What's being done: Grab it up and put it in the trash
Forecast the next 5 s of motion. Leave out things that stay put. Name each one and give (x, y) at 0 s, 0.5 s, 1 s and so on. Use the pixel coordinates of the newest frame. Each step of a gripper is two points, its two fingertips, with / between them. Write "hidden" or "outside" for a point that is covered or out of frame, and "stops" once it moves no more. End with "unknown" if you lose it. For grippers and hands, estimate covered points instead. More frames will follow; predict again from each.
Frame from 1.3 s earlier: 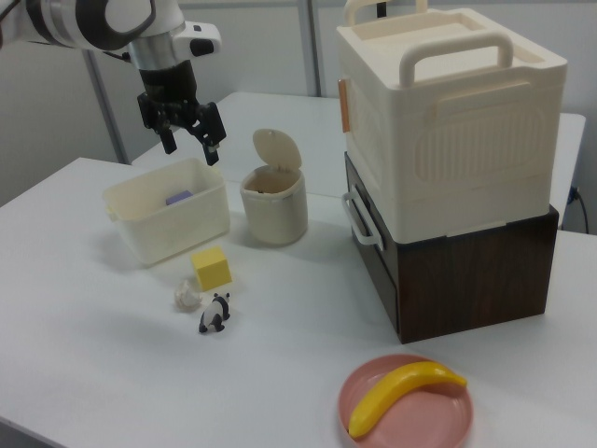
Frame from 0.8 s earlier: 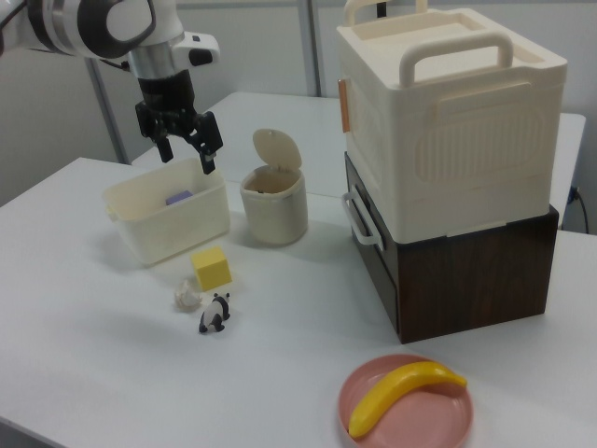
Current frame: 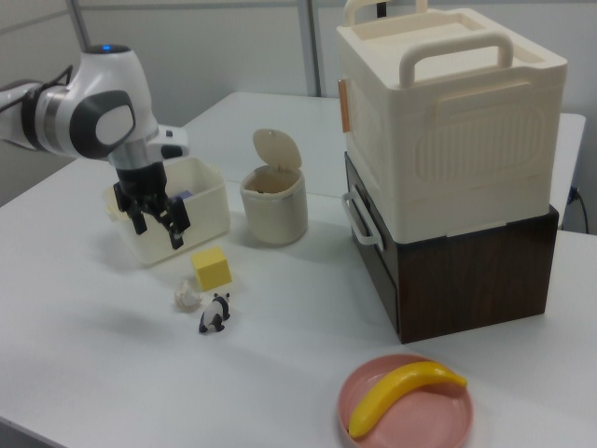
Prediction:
crumpled white paper: (188, 295) (188, 295) (188, 295) (185, 291) (182, 286) (182, 276) (194, 239) (207, 202) (228, 178) (255, 170) hidden
gripper: (179, 246)/(146, 233) (179, 276)/(152, 260) (184, 297)/(159, 279) (193, 300)/(169, 282) (199, 299)/(180, 285) (194, 281)/(193, 280) (192, 270)/(190, 269) (206, 206)/(204, 205) (244, 172)/(243, 171) (270, 165)/(268, 163) (274, 168)/(268, 163)

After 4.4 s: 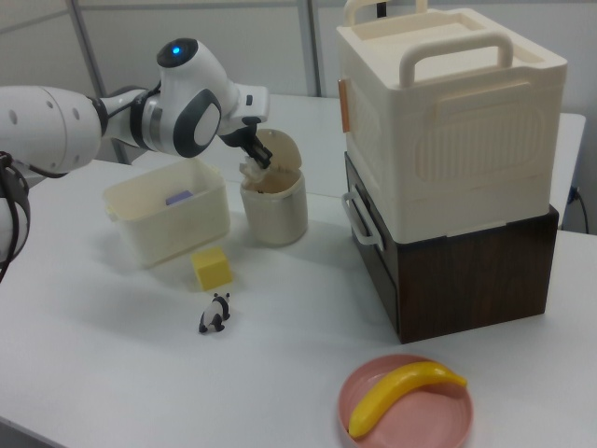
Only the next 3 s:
gripper: (268, 165)/(266, 164) (274, 168)/(268, 164) (281, 172)/(258, 154) (273, 152)/(246, 135) (216, 168)/(177, 160) (205, 175)/(165, 166) (206, 179)/(168, 168)

